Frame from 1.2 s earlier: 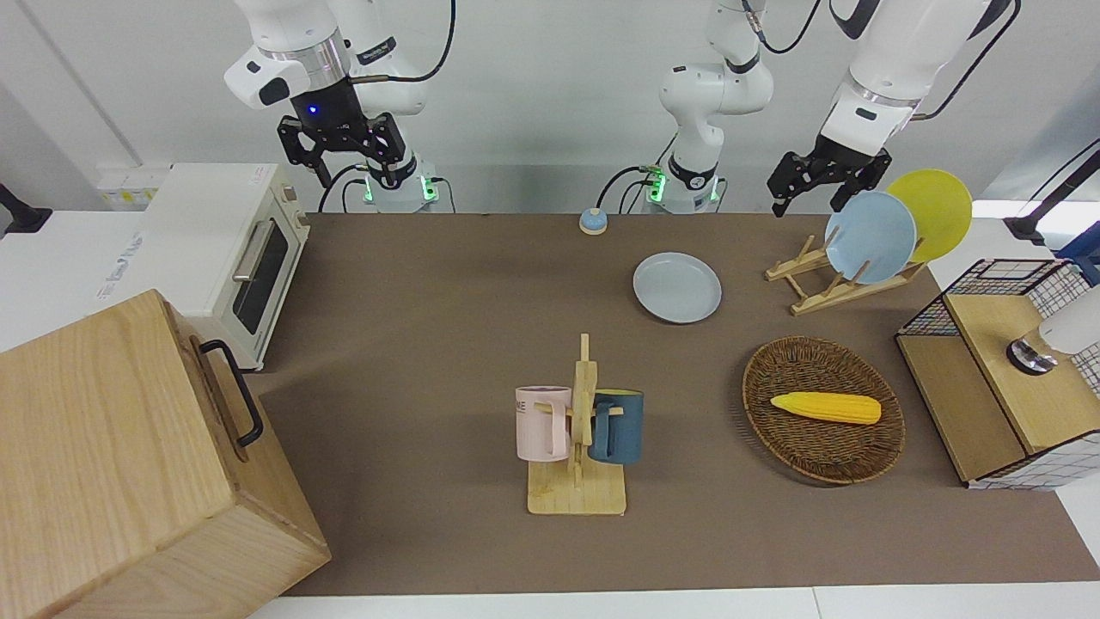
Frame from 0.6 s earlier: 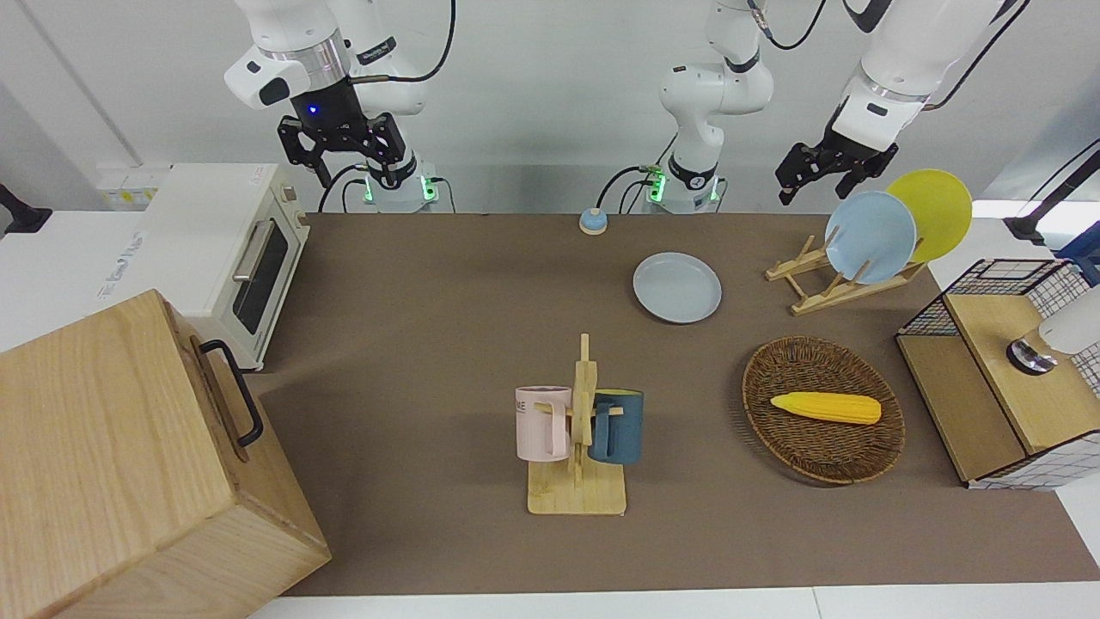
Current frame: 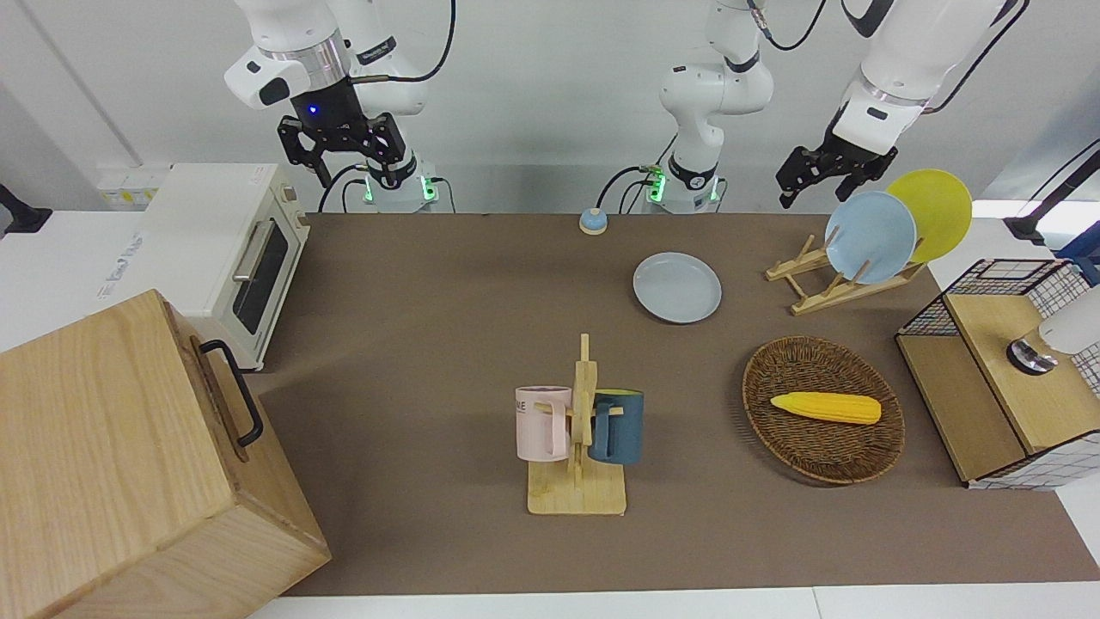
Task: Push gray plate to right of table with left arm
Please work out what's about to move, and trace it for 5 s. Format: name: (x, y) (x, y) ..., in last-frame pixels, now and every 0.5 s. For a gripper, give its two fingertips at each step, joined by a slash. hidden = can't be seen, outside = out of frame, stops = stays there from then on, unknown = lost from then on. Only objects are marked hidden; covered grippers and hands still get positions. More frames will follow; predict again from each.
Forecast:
gray plate: (677, 287) (677, 287) (677, 287) (677, 287) (675, 287) (674, 287) (666, 289) (620, 300) (576, 310) (541, 313) (512, 311)
right gripper: (786, 206)/(842, 199) (775, 215)/(827, 210) (741, 265)/(782, 258) (729, 271)/(769, 264) (721, 274)/(749, 270) (712, 276)/(729, 275) (699, 280)/(706, 281) (654, 287)/(661, 290) (611, 294)/(617, 298) (576, 297)/(582, 301) (547, 297)/(554, 301)

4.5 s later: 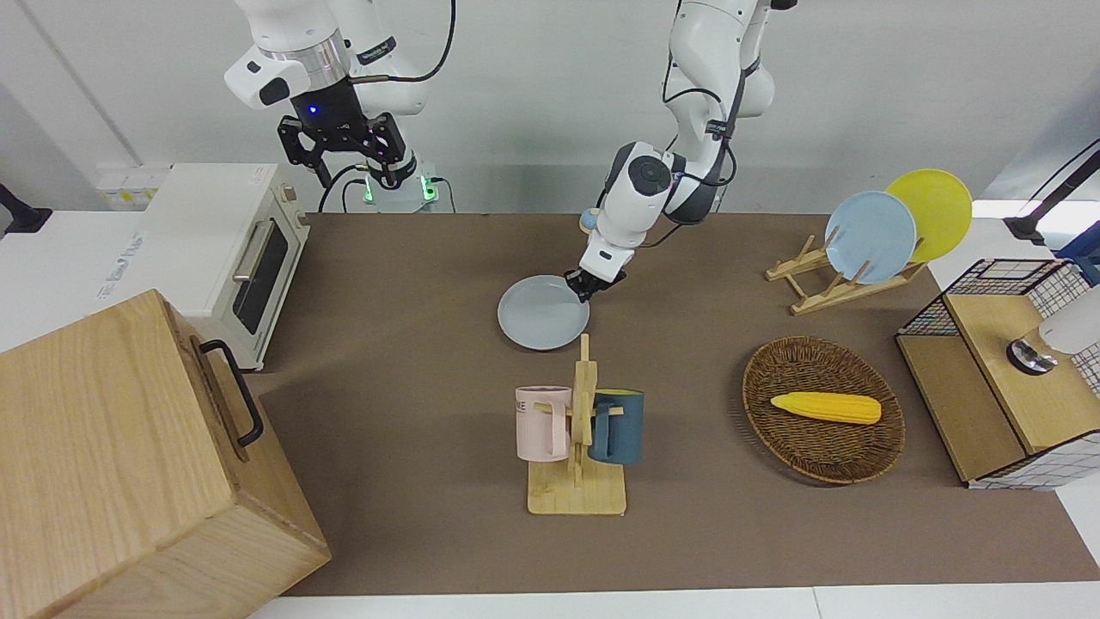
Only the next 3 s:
gray plate: (543, 313) (514, 311) (484, 310) (468, 308) stops
right gripper: (577, 297)/(584, 301) (549, 297)/(556, 301) (520, 297)/(527, 301) (504, 296)/(512, 300) (560, 305)/(594, 299) (649, 296)/(694, 290) (744, 281)/(791, 277)

